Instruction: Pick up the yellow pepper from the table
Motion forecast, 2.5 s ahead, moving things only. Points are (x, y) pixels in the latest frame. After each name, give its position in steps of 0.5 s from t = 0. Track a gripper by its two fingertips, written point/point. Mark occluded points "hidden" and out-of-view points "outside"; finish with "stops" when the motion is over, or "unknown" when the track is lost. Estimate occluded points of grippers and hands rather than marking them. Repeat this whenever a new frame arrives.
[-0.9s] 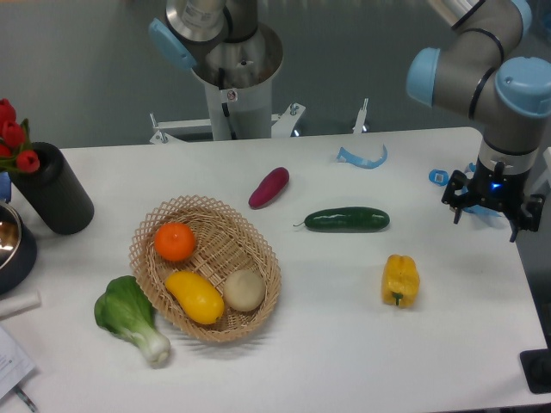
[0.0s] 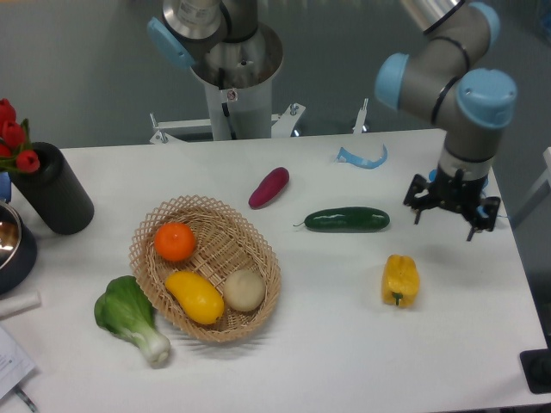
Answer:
yellow bell pepper: (400, 281) (400, 281) (400, 281) (405, 281) (450, 278) (474, 265)
gripper: (467, 235)/(419, 220) (433, 258)/(387, 247) (419, 272)/(380, 260) (403, 270)/(397, 268) (454, 266)/(446, 265) (476, 255)/(469, 253)

